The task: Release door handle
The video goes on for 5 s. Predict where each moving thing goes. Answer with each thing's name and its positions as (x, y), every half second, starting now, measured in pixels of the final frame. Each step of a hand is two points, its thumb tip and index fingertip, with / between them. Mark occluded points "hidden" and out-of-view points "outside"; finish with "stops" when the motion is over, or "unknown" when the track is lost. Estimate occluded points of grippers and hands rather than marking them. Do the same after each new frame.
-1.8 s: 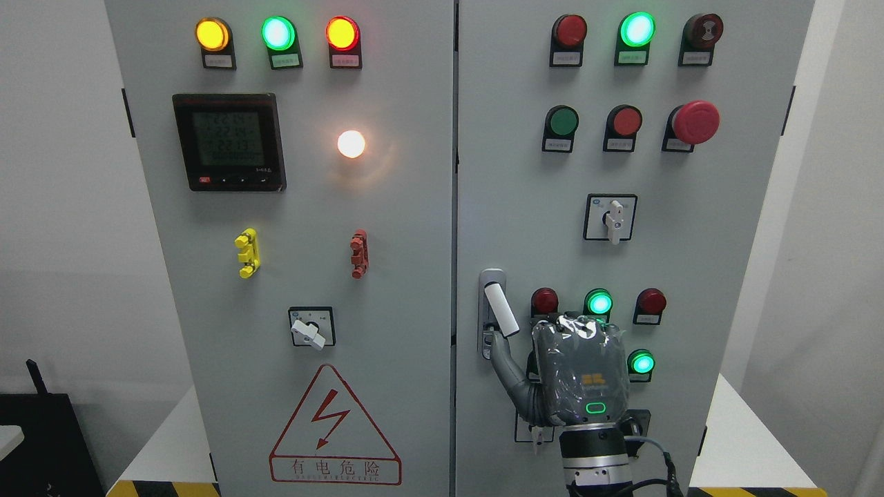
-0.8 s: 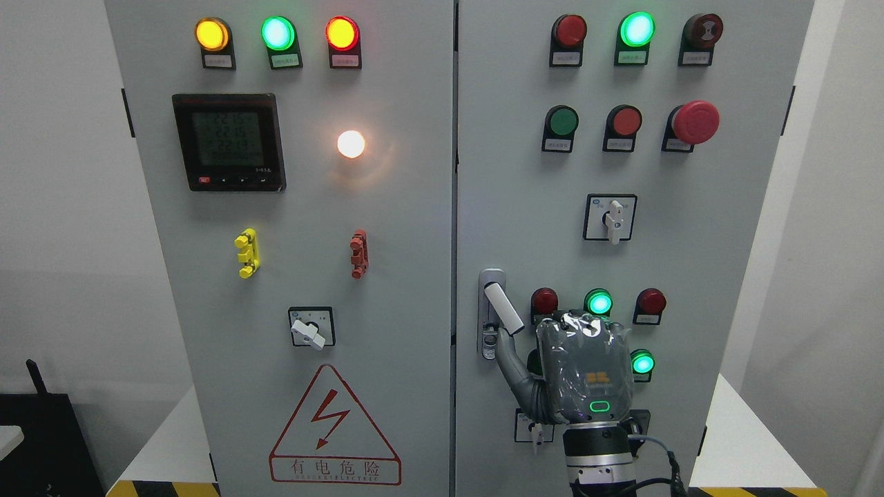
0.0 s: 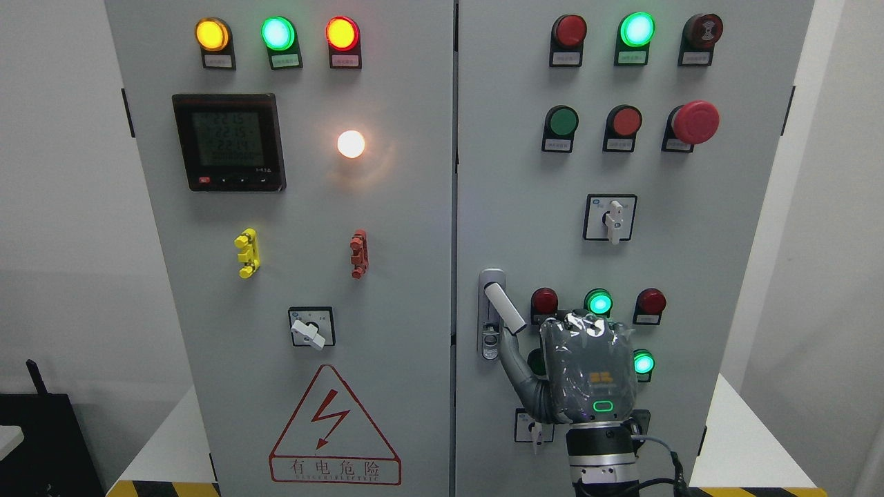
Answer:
grey robot hand: (504, 330)/(546, 322) (507, 330)/(548, 320) (510, 329)/(550, 319) (512, 328)/(552, 318) (513, 326)/(553, 317) (515, 325)/(555, 315) (516, 324)/(556, 314) (517, 323)/(557, 313) stops

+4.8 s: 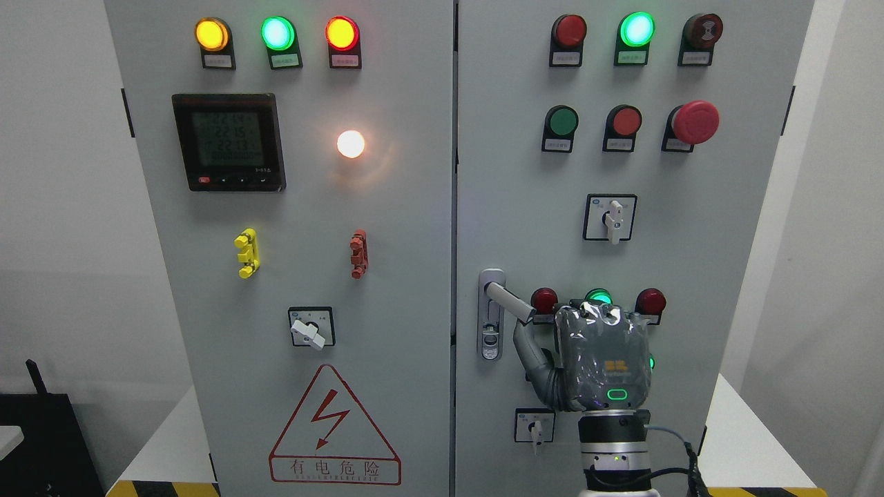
grey robot hand: (521, 320)/(561, 308) (522, 318)/(561, 305) (524, 315)/(561, 302) (524, 314)/(562, 301) (524, 313)/(562, 300) (524, 313)/(562, 300) (522, 313)/(561, 303) (522, 317)/(561, 309) (523, 324)/(561, 318) (520, 345)/(558, 337) (517, 380)/(556, 365)

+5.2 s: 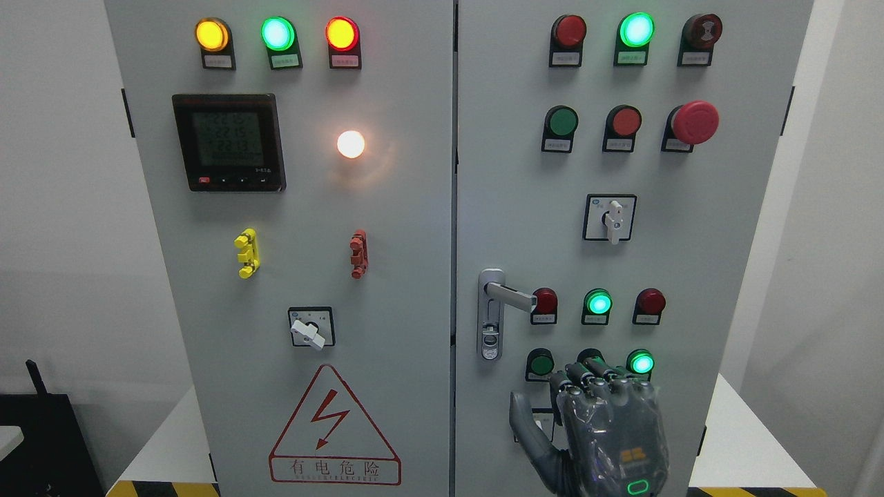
grey robot hand: (517, 393)/(558, 376) (525, 418)/(559, 398) (567, 395)/(601, 369) (619, 374)/(651, 350) (670, 361)/(691, 336) (681, 371)/(670, 325) (676, 380)/(656, 323) (663, 369)/(648, 312) (631, 340)/(625, 293) (593, 342)/(600, 314) (576, 341)/(590, 324)

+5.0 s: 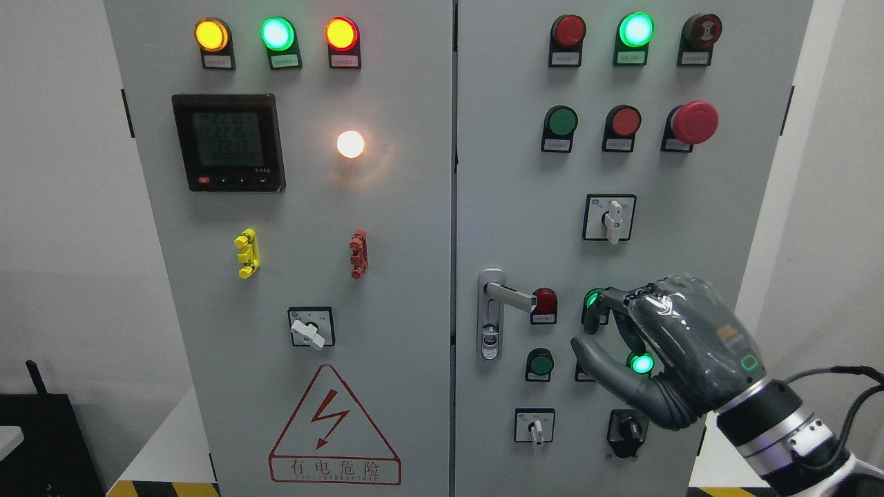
grey robot hand: (576, 341)/(590, 324) (575, 333)/(587, 320) (569, 317)/(583, 304) (561, 310)/(576, 300) (547, 300)/(562, 293) (537, 295)/(552, 290) (533, 294)/(549, 291) (531, 290)/(546, 287) (525, 284)/(541, 279) (519, 283)/(536, 277) (512, 282)/(530, 277)

